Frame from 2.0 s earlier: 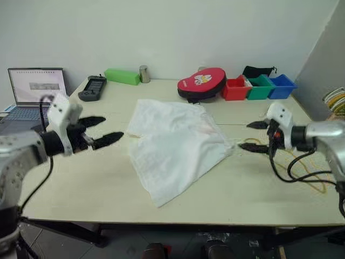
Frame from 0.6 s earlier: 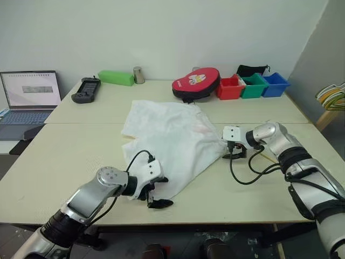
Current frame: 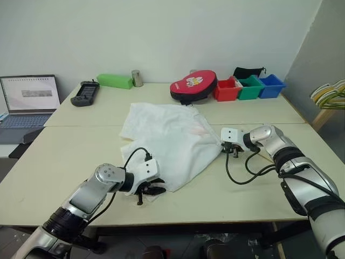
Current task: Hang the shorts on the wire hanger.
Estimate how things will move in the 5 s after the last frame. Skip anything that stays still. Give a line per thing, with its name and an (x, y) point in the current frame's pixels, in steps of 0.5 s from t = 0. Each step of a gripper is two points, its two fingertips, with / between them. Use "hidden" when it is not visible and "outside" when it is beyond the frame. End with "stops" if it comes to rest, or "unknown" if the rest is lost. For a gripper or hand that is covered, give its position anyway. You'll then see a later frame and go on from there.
white shorts: (168, 147) (168, 150) (170, 162) (168, 166) (165, 168) (163, 167) (163, 167) (161, 168) (158, 169) (164, 167) (163, 168)
yellow wire hanger: (277, 155) (277, 155) (283, 157) (283, 157) (278, 154) (276, 151) (275, 151) (264, 138) (228, 111) (181, 94) (175, 94)
left gripper: (164, 182)/(166, 190) (141, 182)/(144, 187) (129, 188)/(130, 197) (135, 182)/(133, 203) (193, 149)/(200, 172) (213, 143)/(223, 166) (214, 142)/(225, 165) (197, 129)/(209, 150) (164, 109)/(176, 127) (143, 107)/(153, 122) (146, 118)/(152, 128)
right gripper: (221, 145)/(221, 149) (222, 163)/(221, 167) (221, 189)/(220, 198) (221, 170)/(222, 194) (268, 139)/(263, 158) (296, 147)/(287, 161) (297, 160)/(293, 166) (285, 148)/(284, 151) (252, 113)/(251, 115) (211, 85)/(209, 88) (206, 83)/(204, 86)

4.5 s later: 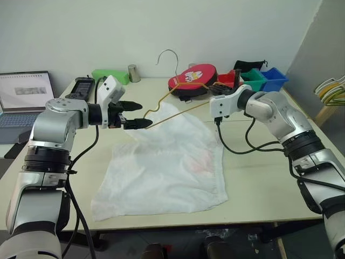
yellow wire hanger: (181, 94) (175, 94) (169, 94) (173, 104) (179, 116) (186, 124) (186, 121) (186, 122) (213, 140) (266, 175) (264, 187)
left gripper: (143, 107)/(153, 122) (146, 118)/(152, 128) (149, 129)/(151, 133) (147, 128)/(149, 131) (144, 126)/(146, 129) (151, 123)/(151, 126) (153, 120)/(153, 123) (157, 110)/(158, 124) (160, 116)/(166, 140) (165, 145)/(176, 168) (164, 146)/(176, 169)
right gripper: (211, 85)/(209, 88) (206, 83)/(204, 86) (202, 81)/(200, 84) (208, 88)/(205, 99) (215, 96)/(212, 117) (219, 106)/(217, 124) (220, 116)/(220, 121) (220, 120)/(220, 123) (247, 157)/(245, 160) (290, 219)/(288, 223) (286, 233)/(283, 238)

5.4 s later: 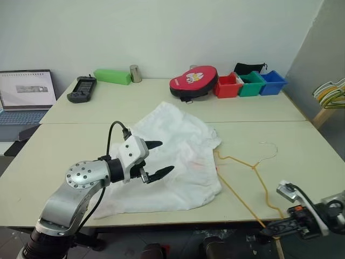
white shorts: (161, 166) (160, 161) (159, 157) (157, 158) (155, 155) (149, 157) (145, 159) (144, 159) (142, 159) (140, 161) (139, 162)
yellow wire hanger: (250, 181) (235, 160) (222, 137) (222, 134) (213, 120) (181, 117) (165, 118) (161, 118) (161, 117) (163, 117) (164, 117)
left gripper: (163, 143)/(174, 167) (163, 143)/(174, 167) (160, 136)/(171, 160) (156, 124)/(167, 146) (141, 88)/(151, 114) (144, 91)/(145, 117) (147, 102)/(145, 124) (144, 110)/(146, 118) (145, 107)/(146, 117) (144, 99)/(144, 117) (140, 99)/(137, 122)
right gripper: (261, 230)/(259, 234) (240, 200)/(238, 202) (224, 172)/(222, 175) (223, 174)/(220, 176) (220, 157)/(218, 159) (206, 138)/(205, 141) (199, 133)/(198, 136) stops

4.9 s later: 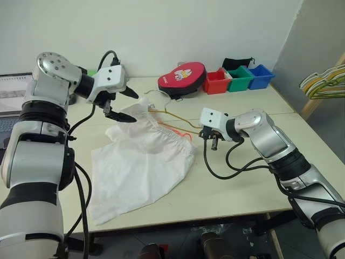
white shorts: (139, 162) (138, 162) (137, 162) (136, 162) (136, 163) (135, 163) (134, 162) (135, 161) (135, 160) (138, 163) (147, 163)
yellow wire hanger: (165, 118) (157, 114) (153, 113) (149, 112) (150, 115) (148, 116) (145, 115) (142, 114) (142, 114) (140, 123) (145, 127)
left gripper: (139, 98)/(136, 121) (148, 103)/(141, 127) (142, 110)/(140, 123) (137, 115)/(139, 120) (138, 118)/(139, 122) (136, 121)/(137, 125) (133, 123)/(135, 127) (132, 125)/(133, 128) (132, 124)/(134, 127) (131, 132)/(132, 135) (135, 136)/(137, 139)
right gripper: (200, 132)/(198, 135) (194, 127)/(193, 130) (192, 126)/(191, 129) (191, 125)/(190, 128) (198, 116)/(193, 132) (191, 125)/(187, 140) (182, 140)/(178, 150) (174, 148)/(171, 153) (178, 148)/(176, 151) (186, 151)/(184, 153) (189, 143)/(187, 146)

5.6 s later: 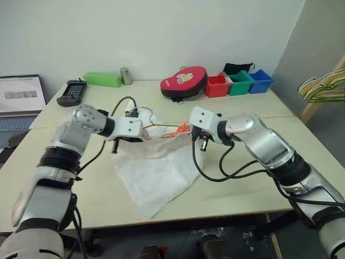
white shorts: (158, 162) (168, 157) (169, 158) (174, 156) (176, 156) (175, 156) (175, 156) (175, 156) (177, 157) (178, 157) (184, 157)
yellow wire hanger: (154, 129) (156, 129) (152, 134) (161, 132) (165, 131) (168, 130) (167, 130) (169, 131) (172, 132) (175, 131) (202, 125)
left gripper: (142, 138)/(143, 141) (144, 136)/(145, 139) (140, 137)/(140, 140) (149, 132)/(149, 135) (153, 132)/(153, 135) (155, 130)/(155, 134) (154, 131)/(153, 134) (155, 129)/(155, 134) (158, 123)/(156, 135) (152, 109)/(151, 132) (146, 95)/(152, 118)
right gripper: (191, 131)/(190, 134) (192, 131)/(191, 134) (196, 131)/(195, 134) (190, 133)/(188, 136) (194, 130)/(193, 147) (197, 134)/(196, 154) (196, 138)/(195, 148) (197, 140)/(196, 144) (200, 141)/(199, 144) (203, 142)/(202, 145) (219, 149)/(217, 152)

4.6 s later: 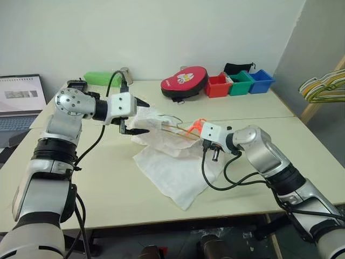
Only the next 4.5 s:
white shorts: (178, 158) (185, 156) (219, 165) (295, 152) (340, 162) (331, 159) (325, 167) (327, 190) (329, 212) (339, 229)
yellow wire hanger: (176, 131) (208, 123) (264, 134) (344, 121) hidden hidden hidden hidden hidden hidden
left gripper: (150, 106)/(149, 131) (146, 92)/(153, 114) (214, 116)/(219, 141) (264, 108)/(279, 135) (266, 107)/(282, 134) (264, 108)/(281, 135) (265, 109)/(281, 136) (210, 118)/(232, 134) (155, 126)/(182, 132) (124, 131)/(155, 133)
right gripper: (204, 142)/(202, 145) (223, 151)/(221, 154) (269, 170)/(266, 174) (343, 161)/(340, 166) outside outside outside outside (260, 122)/(228, 123) (249, 124)/(218, 125)

